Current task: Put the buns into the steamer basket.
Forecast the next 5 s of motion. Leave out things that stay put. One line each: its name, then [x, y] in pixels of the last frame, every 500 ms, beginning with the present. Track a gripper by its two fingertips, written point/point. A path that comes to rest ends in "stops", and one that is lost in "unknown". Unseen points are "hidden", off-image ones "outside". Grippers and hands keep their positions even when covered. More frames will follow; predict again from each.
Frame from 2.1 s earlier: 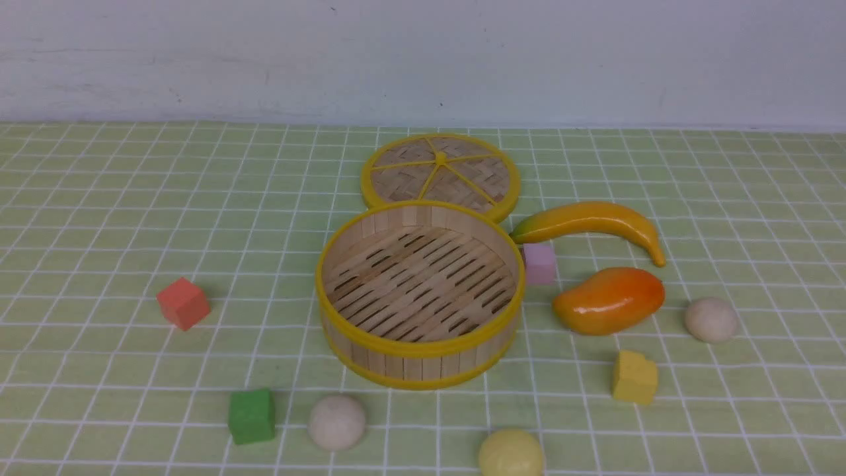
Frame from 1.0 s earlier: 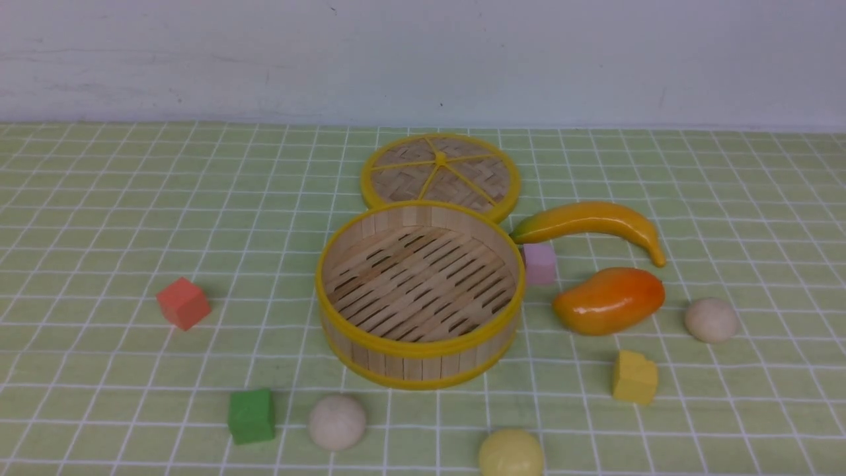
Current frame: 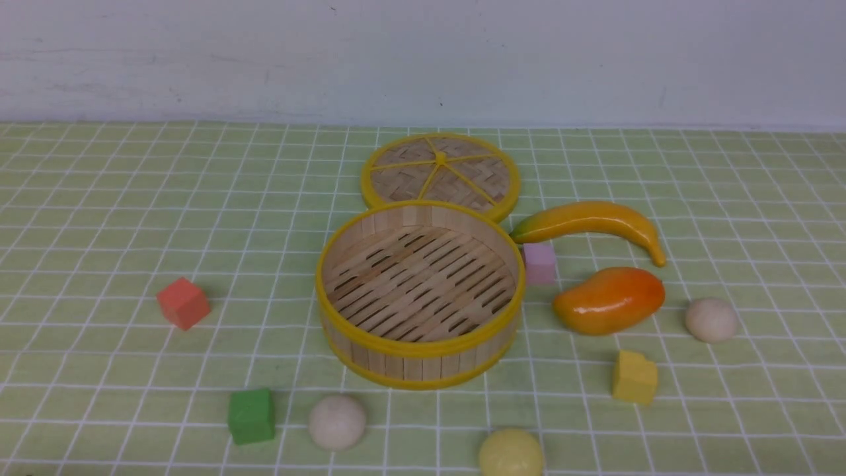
white bun: [711, 320] [711, 320] [711, 320] [711, 320] [711, 320] [711, 320] [713, 286] [620, 231] [466, 240] [447, 264] [448, 264]
robot's left gripper: outside outside/[4, 443] outside outside stops
robot's right gripper: outside outside outside [732, 274]/[761, 275] [713, 305]/[739, 301] [700, 312]/[724, 307] [714, 308]/[716, 308] [612, 185]/[614, 184] [450, 235]/[453, 234] [448, 249]/[476, 240] [496, 414]/[526, 395]

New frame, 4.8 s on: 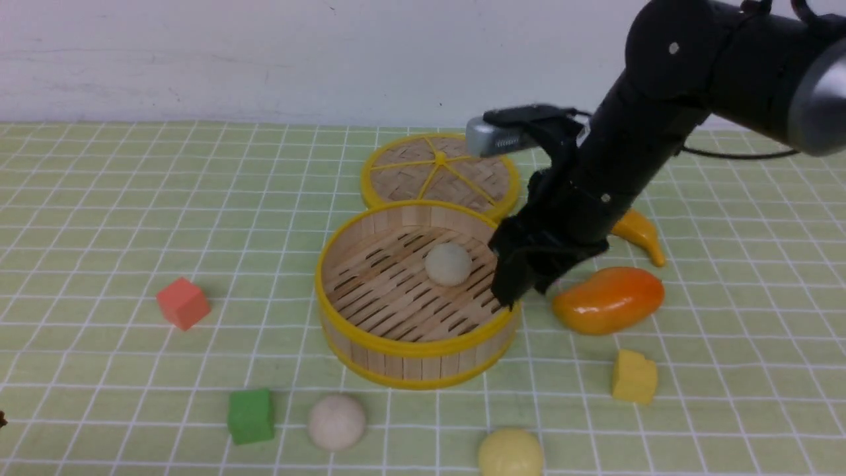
yellow bun: [510, 456] [510, 456] [512, 460] [503, 376] [494, 293] [487, 270] [482, 289] stops
robot's left gripper: outside outside outside outside outside outside outside outside outside [224, 344]/[254, 350] [311, 412]/[340, 414]
robot's right gripper: [497, 292]/[528, 279] [488, 449]/[516, 418] [502, 450]/[510, 442] [519, 419]/[520, 419] [511, 240]/[512, 240] [481, 280]/[483, 280] [470, 276]/[506, 272] [594, 140]/[620, 131] [724, 182]/[724, 182] [792, 399]/[793, 398] [800, 414]/[800, 414]

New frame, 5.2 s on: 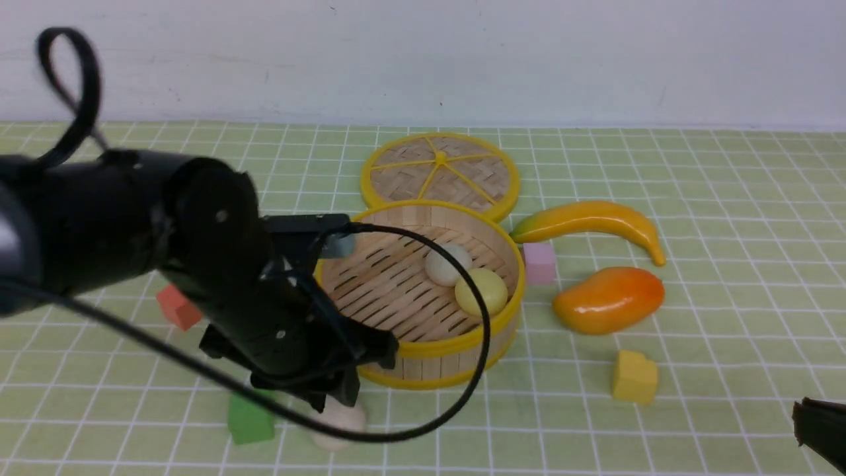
white bun: [337, 422] [337, 422] [337, 424] [336, 428] [342, 395] [373, 261] [386, 273] [389, 287] stops
robot's left gripper: [327, 395]/[355, 397] [320, 418]/[347, 423] [328, 395]/[354, 401] [327, 413]/[351, 419] [332, 408]/[332, 408] [375, 239]/[375, 239] [389, 263]/[395, 265] [357, 267]/[399, 274] [273, 167]/[278, 168] [94, 438]/[94, 438] [27, 464]/[27, 464]
robot's right gripper: [800, 420]/[800, 420] [799, 424]/[799, 424] [796, 431]/[796, 431] [796, 420]/[797, 419] [797, 403]/[798, 403] [797, 401]/[799, 400] stops

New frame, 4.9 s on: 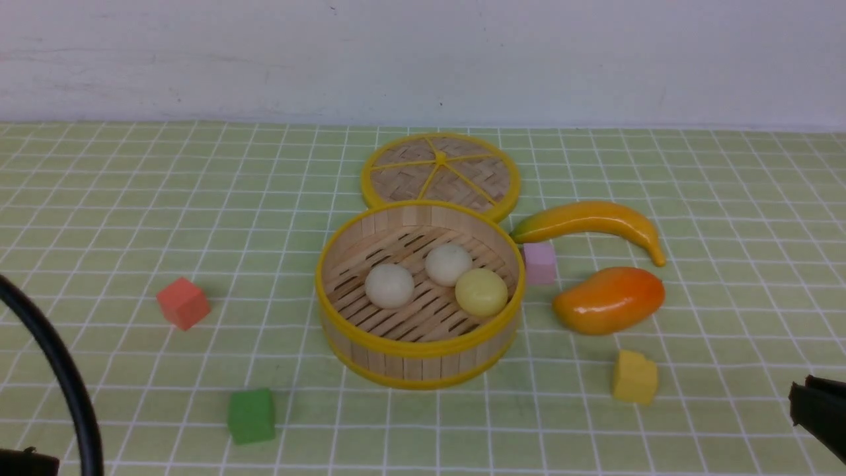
robot's right gripper: [792, 403]/[803, 397] [791, 404]/[805, 396] [791, 404]/[806, 396] [787, 421]/[803, 412] [787, 423]/[803, 413] [817, 415]/[836, 403] outside outside stops

